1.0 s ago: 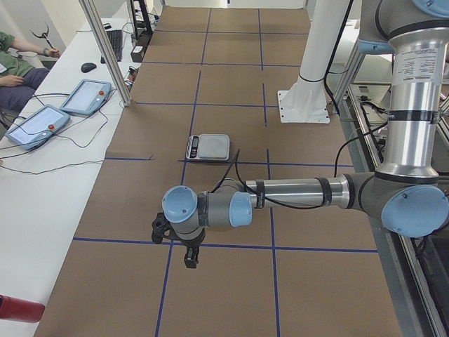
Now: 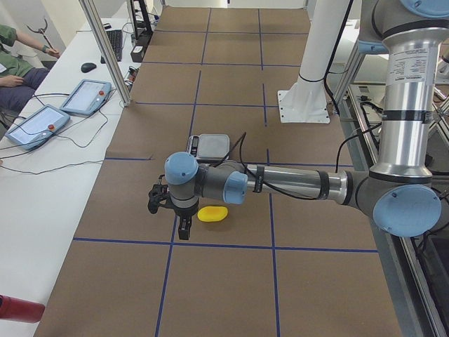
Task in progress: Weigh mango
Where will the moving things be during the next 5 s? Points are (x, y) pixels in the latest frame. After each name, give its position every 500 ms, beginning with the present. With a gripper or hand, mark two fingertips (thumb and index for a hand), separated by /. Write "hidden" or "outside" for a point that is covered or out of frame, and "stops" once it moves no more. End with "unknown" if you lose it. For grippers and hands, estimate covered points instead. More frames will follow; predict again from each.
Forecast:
yellow mango: (213, 213) (213, 213) (213, 213) (213, 213) (213, 210) (211, 191) (207, 166) (203, 140) (213, 136) stops
black robot gripper: (184, 239)/(185, 230) (196, 232)/(197, 222) (209, 225)/(210, 214) (211, 224)/(212, 213) (213, 221)/(214, 211) (211, 201)/(212, 192) (208, 175)/(208, 166) (205, 148)/(205, 141) (215, 142)/(215, 136) (215, 143)/(215, 136) (208, 141)/(209, 134)
human hand on the right: (56, 50)/(59, 54) (55, 53)/(58, 57) (54, 57)/(57, 60) (54, 57)/(57, 60) (53, 60)/(55, 63) (52, 62)/(54, 65) (51, 64)/(53, 66) (50, 65)/(52, 68) (53, 62)/(55, 65) stops

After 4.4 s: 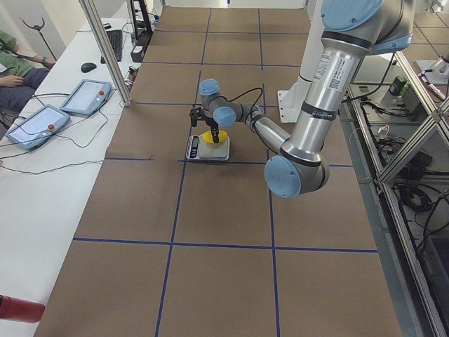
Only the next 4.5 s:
black robot gripper: (216, 143)/(216, 136) (209, 141)/(210, 134) (203, 140)/(203, 133) (195, 171)/(196, 164) (187, 217)/(189, 209) (181, 256)/(183, 248) (187, 258)/(188, 251) (192, 261)/(194, 254) stops

